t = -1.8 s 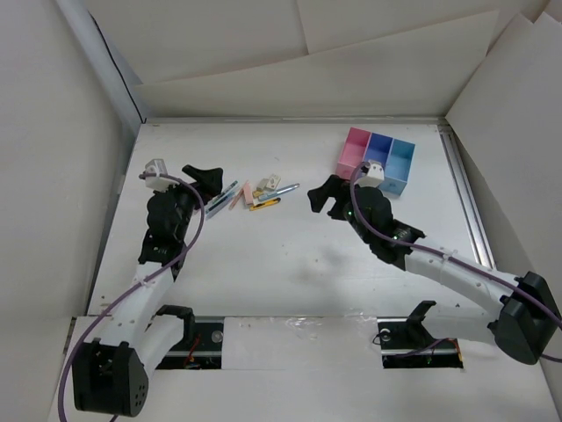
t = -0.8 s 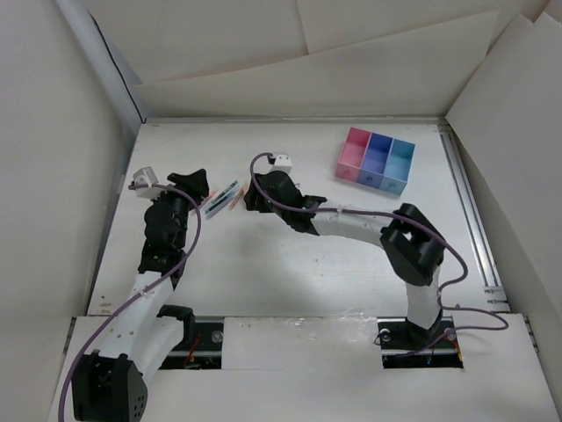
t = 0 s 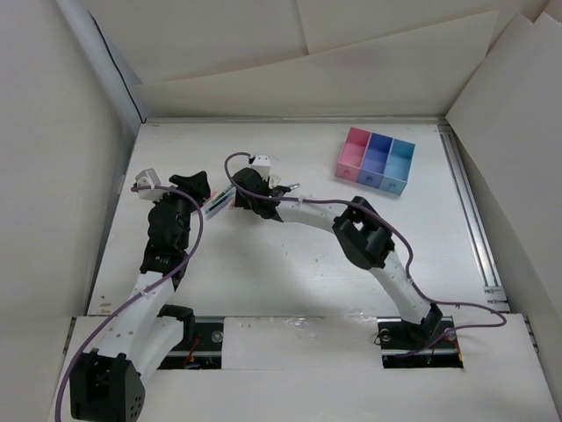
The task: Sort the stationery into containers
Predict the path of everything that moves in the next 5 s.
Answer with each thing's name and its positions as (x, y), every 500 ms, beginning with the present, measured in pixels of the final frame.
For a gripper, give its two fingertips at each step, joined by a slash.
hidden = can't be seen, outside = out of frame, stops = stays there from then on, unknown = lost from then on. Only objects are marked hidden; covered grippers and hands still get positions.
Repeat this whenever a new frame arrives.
white eraser with label: (273, 182) hidden (274, 182) (274, 182) (274, 182) (274, 182) (274, 182) (274, 182) hidden (293, 160) (345, 143)
left gripper: (172, 178)/(205, 173) (172, 178)/(205, 173) (189, 175)/(219, 179) (207, 170)/(233, 183) (209, 170)/(236, 182) (209, 170)/(237, 182) (210, 169)/(237, 181) (209, 168)/(237, 180) (210, 168)/(237, 180) (212, 169)/(239, 182) (229, 166)/(248, 184)
right gripper: (239, 197)/(251, 200) (247, 195)/(255, 198) (297, 162)/(303, 167) (351, 150)/(358, 155) (349, 150)/(359, 158) (311, 160)/(324, 168) (271, 175)/(283, 179) (266, 180)/(280, 184) (271, 177)/(281, 180) (290, 156)/(299, 161) (343, 138)/(350, 144)

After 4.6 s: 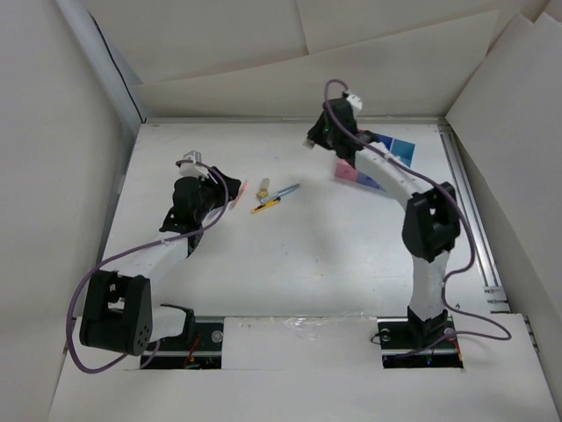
white eraser with label: (310, 142) (356, 143) (354, 157) hidden (350, 149) (350, 149) (350, 149) (350, 149) hidden hidden (350, 149)
beige eraser: (264, 184) (264, 184) (264, 184) hidden hidden hidden hidden (356, 139) (357, 145) (355, 147) (352, 149)
left gripper: (214, 168)/(241, 183) (234, 165)/(250, 185) (255, 162)/(266, 185) (263, 170)/(272, 183) (263, 179)/(273, 185) (261, 183)/(270, 186) (293, 167)/(302, 170) (335, 145)/(342, 151) (345, 141)/(350, 154) (312, 156)/(319, 165) (279, 171)/(288, 176)
right gripper: (308, 136)/(316, 142) (353, 138)/(361, 145) (348, 143)/(362, 155) (340, 151)/(349, 164) (341, 165)/(347, 179) (345, 178)/(351, 192) (353, 182)/(358, 196) (373, 180)/(375, 196) (383, 180)/(384, 195) (380, 181)/(382, 197) (378, 183)/(380, 198)

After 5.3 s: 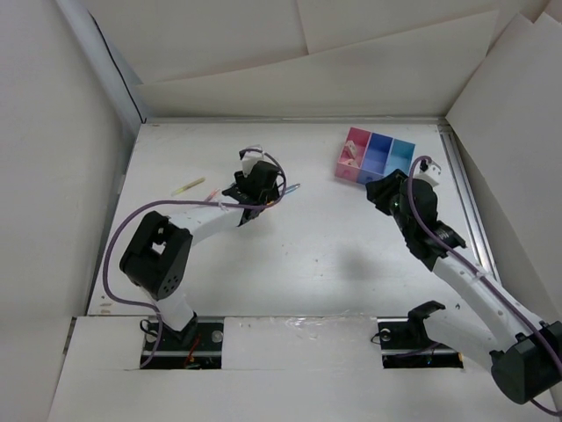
left gripper: (269, 188)/(278, 194) (259, 192)/(270, 197) (260, 193)/(271, 197) (258, 193)/(268, 197) (258, 193)/(268, 196) (258, 193)/(268, 197) (258, 193)/(268, 197) (260, 189)/(269, 192) (279, 166)/(287, 169) (333, 132)/(339, 137) (352, 139)/(361, 147)

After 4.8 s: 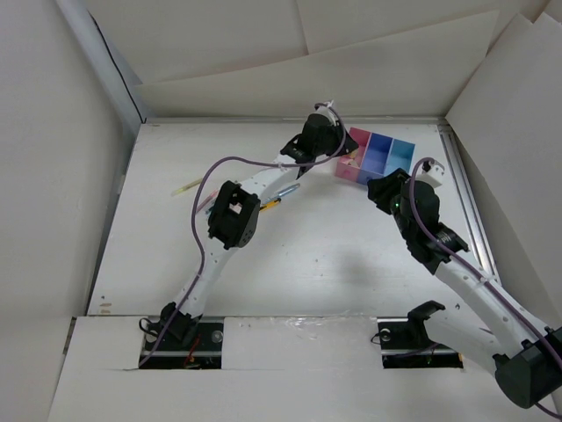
yellow utility knife: (266, 206) (266, 206) hidden hidden hidden hidden hidden hidden (278, 213) stops
left gripper: (350, 145)/(357, 149) (347, 132)/(359, 147) (323, 144)/(336, 155) (299, 156)/(313, 164) (274, 167)/(290, 173) (250, 179)/(268, 182) (225, 190)/(245, 190) (213, 197)/(233, 195) stops
right gripper: (368, 182)/(371, 198) (364, 182)/(368, 199) (345, 187)/(349, 202) (326, 192)/(331, 205) (307, 197)/(313, 208) (288, 202)/(295, 211) (269, 207)/(277, 215) (263, 210)/(274, 216) (269, 213)/(282, 217) stops

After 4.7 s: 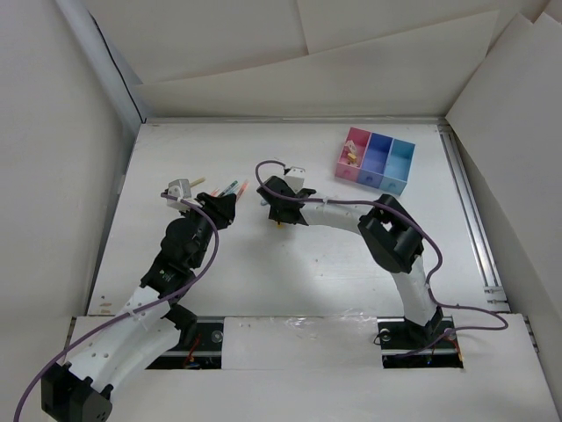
yellow utility knife: (279, 213) (280, 212) (283, 214) (288, 218) (290, 220) (291, 219) (295, 218) (326, 190) (370, 151) (377, 152) (377, 157)
left gripper: (216, 197)/(235, 195) (214, 197)/(234, 195) (215, 197)/(235, 196) (218, 198)/(238, 197) (220, 199)/(239, 198) (220, 199)/(239, 198) (220, 199)/(239, 198) (224, 198)/(243, 199) (233, 198)/(251, 203) (246, 192)/(263, 205) (259, 185)/(272, 205)
right gripper: (271, 215)/(284, 217) (273, 215)/(285, 217) (277, 213)/(290, 216) (283, 209)/(296, 212) (283, 213)/(296, 217) (284, 219)/(296, 221) (290, 220)/(299, 221) (321, 193)/(329, 195) (365, 153)/(373, 158) (371, 151)/(379, 157) (373, 151)/(383, 158)

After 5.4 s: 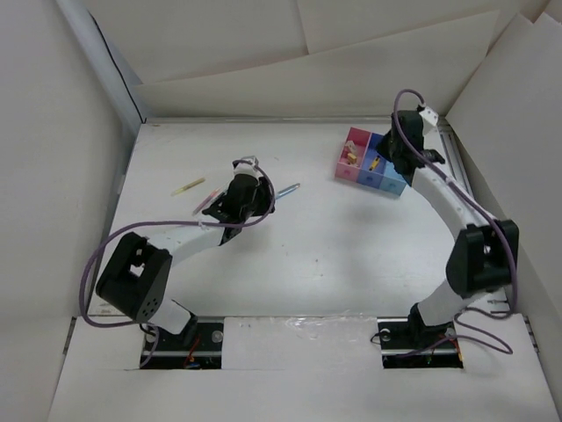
light blue utility knife: (280, 193) (280, 193) (280, 193) (280, 193) (280, 193) (280, 195) (280, 199) (288, 197) (320, 211) (330, 209) (334, 206)
left gripper: (265, 183)/(273, 208) (277, 176)/(285, 202) (281, 179)/(288, 204) (281, 185)/(288, 203) (279, 191)/(284, 200) (277, 195)/(284, 200) (277, 199)/(285, 202) (283, 196)/(289, 201) (313, 208)/(317, 216) (324, 209)/(329, 215) (328, 207)/(334, 215)
right gripper: (377, 149)/(387, 159) (355, 185)/(360, 199) (352, 188)/(365, 207) (351, 188)/(366, 208) (354, 188)/(368, 208) (355, 188)/(370, 208) (355, 188)/(370, 209) (347, 194)/(364, 211) (335, 196)/(354, 208) (332, 198)/(348, 209) (333, 201)/(340, 207)

